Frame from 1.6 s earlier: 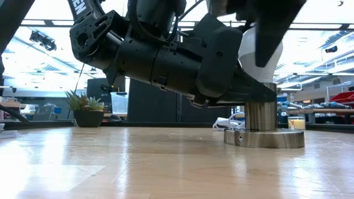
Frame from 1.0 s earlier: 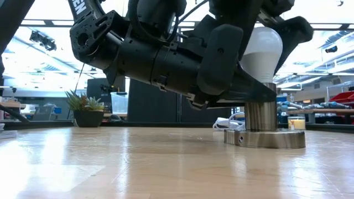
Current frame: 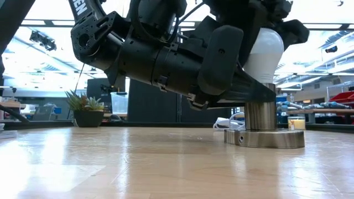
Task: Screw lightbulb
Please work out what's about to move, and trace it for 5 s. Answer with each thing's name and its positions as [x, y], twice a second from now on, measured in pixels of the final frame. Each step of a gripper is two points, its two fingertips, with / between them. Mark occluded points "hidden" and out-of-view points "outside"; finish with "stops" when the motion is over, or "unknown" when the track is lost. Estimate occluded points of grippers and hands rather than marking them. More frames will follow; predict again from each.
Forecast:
robot's right gripper: [239, 70]/[260, 78] [251, 68]/[243, 76] [279, 74]/[236, 73] [270, 75]/[229, 71] [251, 61]/[241, 78] [266, 74]/[239, 77] [256, 78]/[229, 70] [294, 49]/[265, 49] [338, 42]/[314, 48] [273, 83]/[268, 88] [257, 83]/[250, 82]

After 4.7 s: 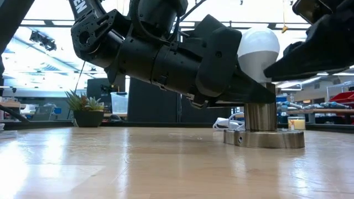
white light bulb: [259, 57] [259, 57] [260, 56] [260, 55] [251, 59] [251, 60] [249, 59] [247, 57] [244, 54] [240, 48] [286, 83]
brushed metal lamp base: [263, 119] [263, 119] [264, 119] [264, 119] [262, 119] [262, 119] [262, 119] [262, 119] [257, 119] [253, 119] [254, 119]
robot's left gripper: [257, 109]/[269, 107] [255, 110]/[268, 108] [257, 110]/[270, 107] [257, 111]/[270, 108] [255, 112]/[269, 110] [256, 112]/[269, 110] [256, 111]/[269, 108] [255, 110]/[268, 108] [251, 107]/[266, 105] [240, 92]/[257, 89] [190, 93]/[195, 97]
robot's right gripper: [263, 75]/[256, 80] [263, 87]/[257, 82] [293, 87]/[282, 89] [257, 74]/[250, 78] [281, 79]/[277, 79] [294, 82]/[287, 87] [255, 71]/[251, 82] [242, 70]/[235, 81] [239, 74]/[235, 80] [235, 68]/[233, 73] [285, 91]/[281, 94]

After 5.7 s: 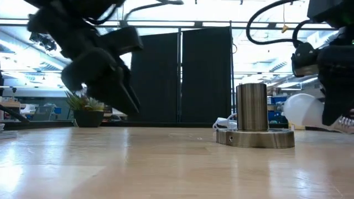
white light bulb: [318, 113] [320, 123] [316, 123] hidden hidden hidden hidden hidden hidden hidden hidden
robot's left gripper: [144, 114]/[141, 120] [105, 104]/[101, 103] [90, 97]/[89, 96] [84, 74]/[84, 74] [77, 93]/[77, 93] [76, 86]/[76, 86] [86, 81]/[86, 81] [88, 81]/[87, 80] [88, 77]/[88, 77] [87, 51]/[87, 50] [87, 52]/[86, 51]
robot's right gripper: [329, 125]/[329, 128] [329, 126]/[333, 130] [322, 102]/[323, 111] [295, 61]/[287, 74] [352, 68]/[325, 85] outside/[344, 38] [345, 40]/[323, 48] [342, 18]/[322, 28] outside/[322, 8] outside/[305, 5] [284, 56]/[280, 61]

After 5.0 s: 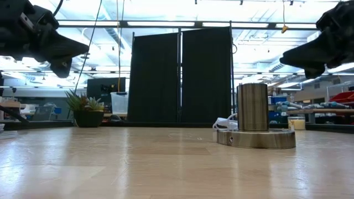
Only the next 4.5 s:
robot's right gripper: [284, 56]/[280, 61] [275, 57]/[275, 62] [275, 53]/[275, 58] stops

